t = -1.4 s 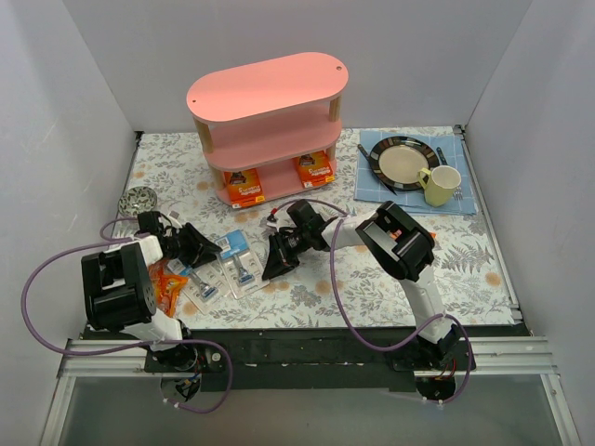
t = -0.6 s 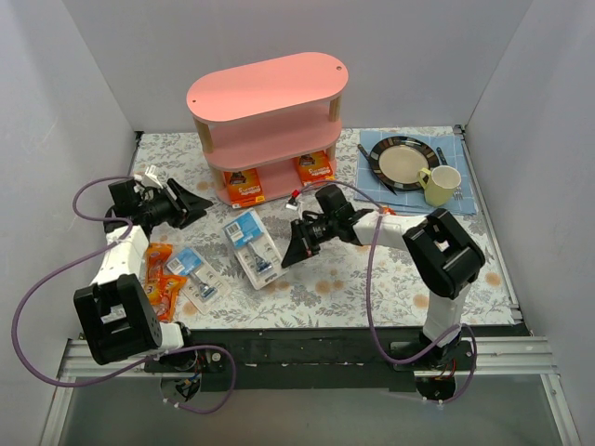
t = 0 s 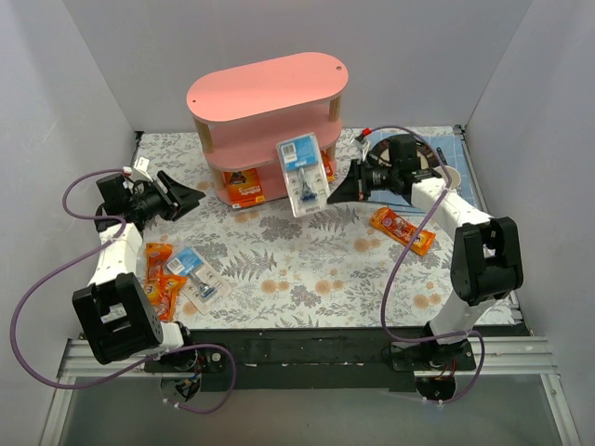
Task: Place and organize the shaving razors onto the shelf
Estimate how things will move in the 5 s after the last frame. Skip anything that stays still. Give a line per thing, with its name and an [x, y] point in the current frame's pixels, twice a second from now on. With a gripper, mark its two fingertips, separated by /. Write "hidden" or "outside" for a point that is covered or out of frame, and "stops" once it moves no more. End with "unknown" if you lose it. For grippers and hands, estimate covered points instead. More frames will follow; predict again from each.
blue razor blister pack: [304, 175] [306, 157] [308, 139] [309, 127] stops
robot's left gripper: [199, 202]/[204, 194] [202, 210]/[208, 202] [204, 218]/[210, 210] [204, 222]/[210, 214] [209, 219]/[209, 218] [212, 224]/[212, 223] [214, 232]/[215, 231] [215, 232]/[215, 232] [214, 232]/[215, 231] [213, 232]/[216, 228] [222, 236]/[224, 224]
robot's right gripper: [326, 200]/[326, 200] [329, 163]/[329, 163] [334, 133]/[338, 135] [339, 144]/[344, 148] [330, 147]/[330, 147] [304, 152]/[304, 152] [304, 139]/[304, 139] [302, 139]/[302, 139] [306, 135]/[306, 135] [311, 144]/[316, 139] [387, 203]/[403, 190]

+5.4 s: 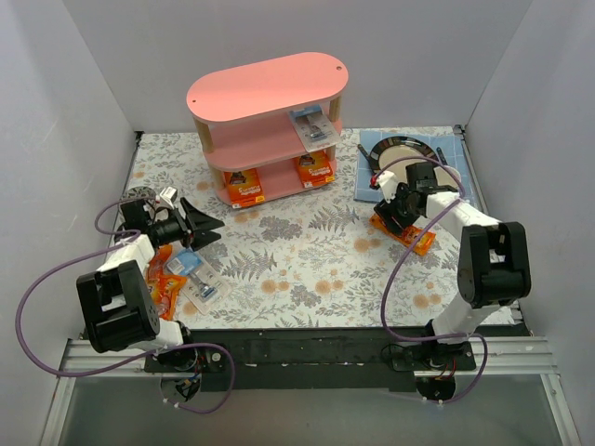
orange razor pouch: [403, 230] [375, 230] [344, 248] [338, 258] [340, 259] [340, 260] [323, 254] [288, 231] [259, 221] [244, 185] [236, 131]
robot's left gripper: [220, 235]/[224, 223] [216, 234]/[221, 223] [217, 232]/[223, 225] [263, 261]/[272, 260] [301, 262]/[312, 263] [320, 273]/[327, 274] [318, 278]/[319, 279] [274, 246]/[274, 246] [251, 244]/[252, 244] [242, 209]/[242, 210] [241, 146]/[241, 146]
robot's right gripper: [388, 230]/[401, 216] [373, 226]/[373, 226] [333, 262]/[331, 260] [345, 258]/[333, 238] [351, 255]/[365, 235] [371, 238]/[391, 231] [375, 236]/[394, 231] [375, 235]/[392, 230] stops

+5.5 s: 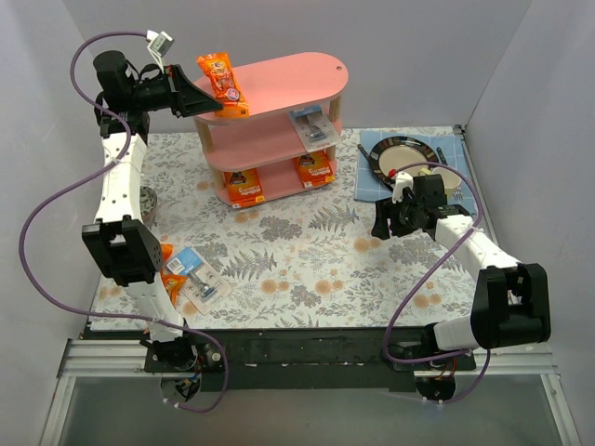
blue razor blister pack: [198, 279] [198, 279] [198, 279] [198, 279] [198, 279] [198, 279] [198, 279] [207, 274] [225, 264] [245, 237] [266, 208]
robot's left gripper: [224, 105]/[224, 105] [223, 106]/[223, 106] [199, 116]/[199, 113] [177, 168]/[183, 163] [174, 235]/[186, 229] [157, 216]/[174, 205] [140, 205]/[160, 192] [142, 214]/[162, 201] [154, 219]/[172, 205] [223, 239]/[231, 234] [245, 244]/[252, 237]
robot's right gripper: [372, 232]/[389, 227] [372, 233]/[389, 228] [372, 233]/[389, 228] [363, 231]/[377, 225] [311, 249]/[319, 233] [225, 239]/[235, 226] [195, 278]/[205, 262] [195, 283]/[204, 271] [219, 267]/[219, 267] [278, 209]/[278, 209] [278, 206]/[278, 206]

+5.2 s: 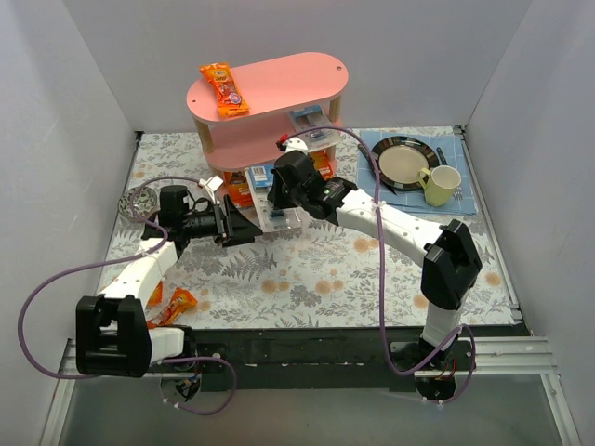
blue razor blister pack: [273, 198] [269, 198] [270, 190] [257, 177] [241, 158] [236, 144] stops
robot's left gripper: [254, 238]/[262, 231] [265, 228]/[267, 225] [264, 223]/[265, 223] [248, 209]/[248, 208] [238, 185]/[237, 184] [230, 162]/[230, 160] [229, 164]/[228, 162] [227, 166]/[227, 157] [224, 168]/[225, 158] [216, 171]/[217, 169] [229, 184]/[229, 183]
robot's right gripper: [272, 197]/[272, 197] [268, 197]/[268, 197] [265, 194]/[275, 190] [313, 165]/[329, 152] [329, 168]/[345, 156] [327, 171]/[343, 160] stops

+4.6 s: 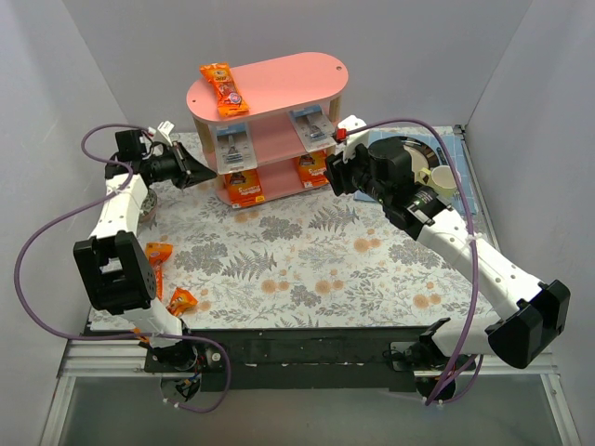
orange razor pouch: [154, 274] [154, 274] [154, 274] [154, 274] [154, 274] [154, 274] [151, 274] [160, 270] [209, 251] [252, 240] [275, 237]
orange razor pouch: [167, 314] [167, 314] [167, 314] [167, 314] [167, 314] [167, 314] [167, 314] [167, 314] [167, 314] [171, 309] [176, 302]
robot's left gripper: [216, 175]/[217, 174] [229, 182]/[230, 181] [229, 172]/[229, 171] [229, 168]/[230, 167] [207, 171]/[211, 167] [151, 264]/[168, 261] [146, 276]/[156, 275] [159, 269]/[160, 270] [202, 252]/[202, 254] [259, 243]/[258, 245] [265, 233]/[264, 235]
robot's right gripper: [325, 172]/[341, 161] [325, 174]/[340, 163] [328, 176]/[344, 164] [328, 176]/[343, 165] [327, 176]/[343, 165] [313, 192]/[328, 176] [310, 194]/[324, 176] [310, 202]/[323, 183] [291, 224]/[296, 207] [269, 221]/[276, 207] [277, 227]/[284, 218]

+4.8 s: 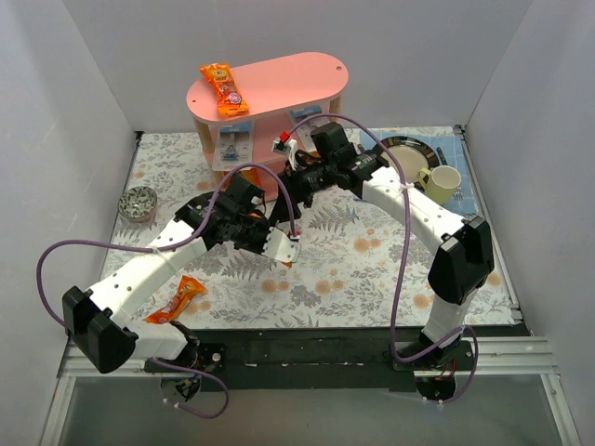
orange razor pouch: [273, 240] [277, 232] [286, 217] [308, 168] [319, 116] [319, 84] [315, 78] stops
robot's left gripper: [266, 238]/[265, 240] [264, 229]/[264, 231] [268, 220]/[267, 222] [196, 103]/[227, 129] [199, 115]/[229, 137] [183, 126]/[213, 145] [177, 142]/[207, 159] [171, 148]/[201, 164] [170, 150]/[201, 165] [173, 150]/[203, 165] [192, 162]/[217, 175]
robot's right gripper: [268, 221]/[275, 209] [281, 231]/[288, 224] [287, 230]/[287, 230] [319, 185]/[319, 185] [338, 112]/[338, 112] [328, 100]/[328, 100] [324, 95]/[324, 95] [323, 97]/[323, 94] [328, 96]/[329, 84] [337, 89]/[341, 76] [345, 75]/[348, 73]

